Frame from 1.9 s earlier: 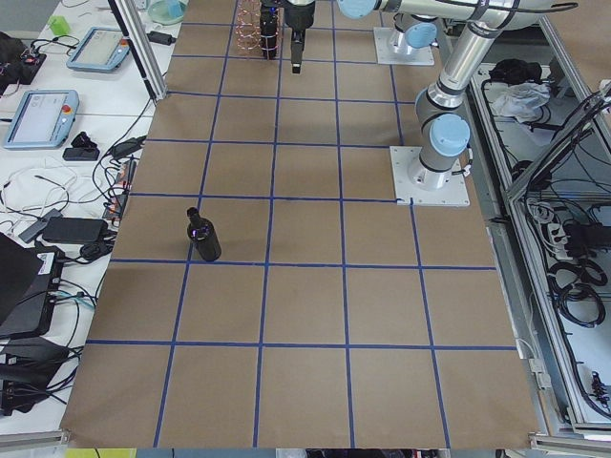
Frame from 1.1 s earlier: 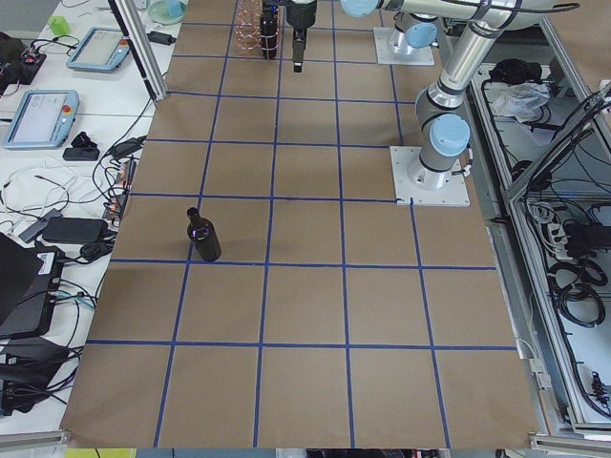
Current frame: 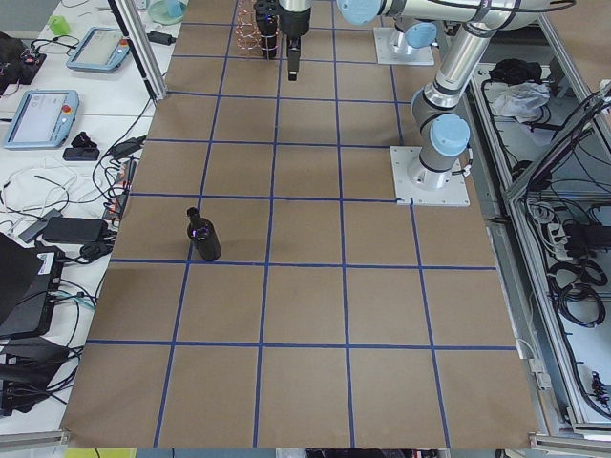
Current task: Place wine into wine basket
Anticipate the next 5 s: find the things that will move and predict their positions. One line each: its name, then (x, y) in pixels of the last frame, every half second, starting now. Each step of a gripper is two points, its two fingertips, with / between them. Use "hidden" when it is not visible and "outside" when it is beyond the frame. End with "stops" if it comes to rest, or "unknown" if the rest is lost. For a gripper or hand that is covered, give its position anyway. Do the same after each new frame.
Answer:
dark wine bottle: (203, 238) (203, 238) (203, 238) (203, 238) (203, 238) (203, 238) (203, 238) (203, 238) (203, 238) (205, 227) (210, 201)
robot's left gripper: (291, 82)/(291, 62) (271, 109)/(269, 86) (243, 151)/(242, 125) (222, 197)/(223, 168) (203, 219)/(205, 190) (200, 228)/(201, 199) (197, 233)/(199, 206) (198, 232)/(199, 209) (199, 229)/(201, 214) (199, 226)/(200, 216) (203, 206)/(203, 196)

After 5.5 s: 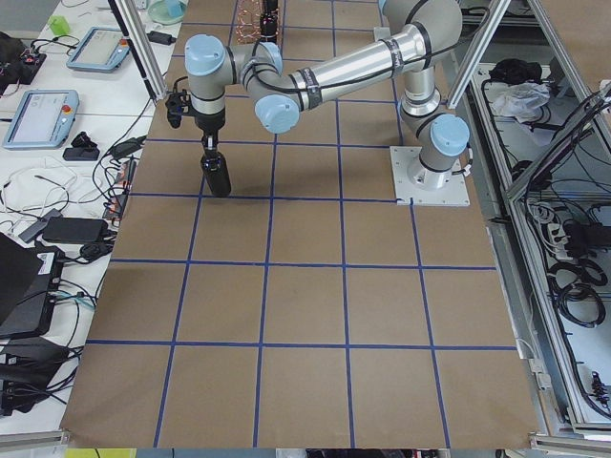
dark wine bottle: (216, 173) (232, 152) (248, 131) (262, 116) (271, 116) (279, 117) (280, 117) stops
robot's left gripper: (213, 156)/(214, 148) (230, 128)/(229, 119) (248, 105)/(247, 98) (265, 99)/(263, 92) (272, 99)/(271, 92) (276, 101)/(275, 94) (277, 100)/(276, 93) (278, 96)/(276, 84) (265, 77)/(263, 58) (268, 80)/(263, 61) (278, 84)/(273, 65)

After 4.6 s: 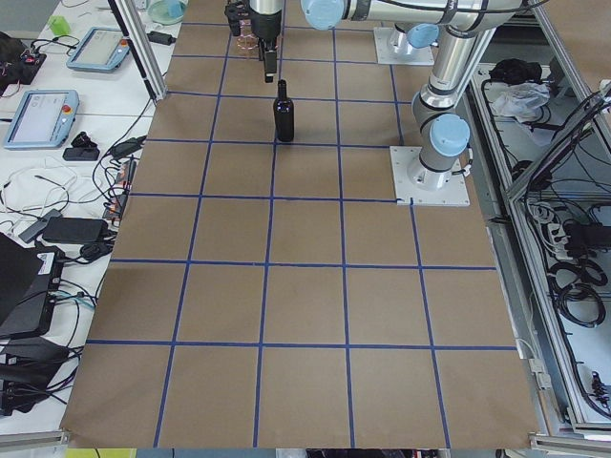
robot's left gripper: (269, 82)/(263, 62) (280, 85)/(275, 66) (283, 98)/(282, 78) (284, 104)/(284, 84) (287, 110)/(285, 89) stops
robot's right gripper: outside outside (283, 18)/(291, 5) (285, 54)/(292, 39) (294, 81)/(299, 64) (290, 88)/(295, 72) (289, 96)/(294, 81) (287, 99)/(292, 86) stops

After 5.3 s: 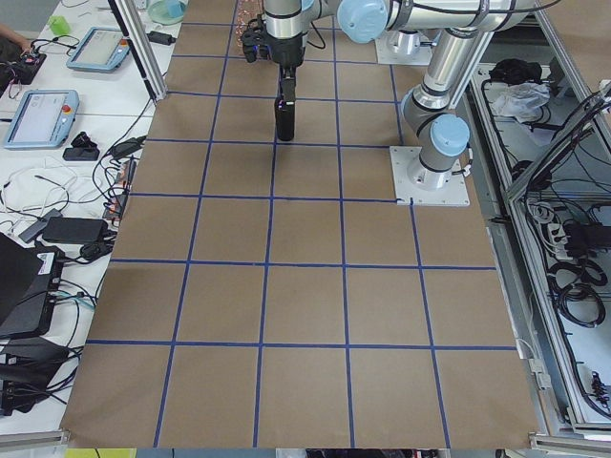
dark wine bottle: (284, 115) (281, 107) (278, 98) (275, 92) hidden hidden hidden hidden hidden hidden hidden
robot's left gripper: (290, 111)/(289, 90) (291, 111)/(289, 90) (291, 111)/(290, 90) (291, 110)/(289, 89) (287, 98)/(287, 76) (286, 79)/(288, 59) (288, 67)/(288, 48) (289, 66)/(289, 47) (291, 63)/(291, 43) (293, 64)/(293, 45) (295, 68)/(295, 48)
robot's right gripper: (284, 99)/(289, 86) (284, 96)/(286, 89) (281, 92)/(283, 86) (273, 58)/(274, 53) (284, 8)/(284, 3) outside outside outside outside outside outside

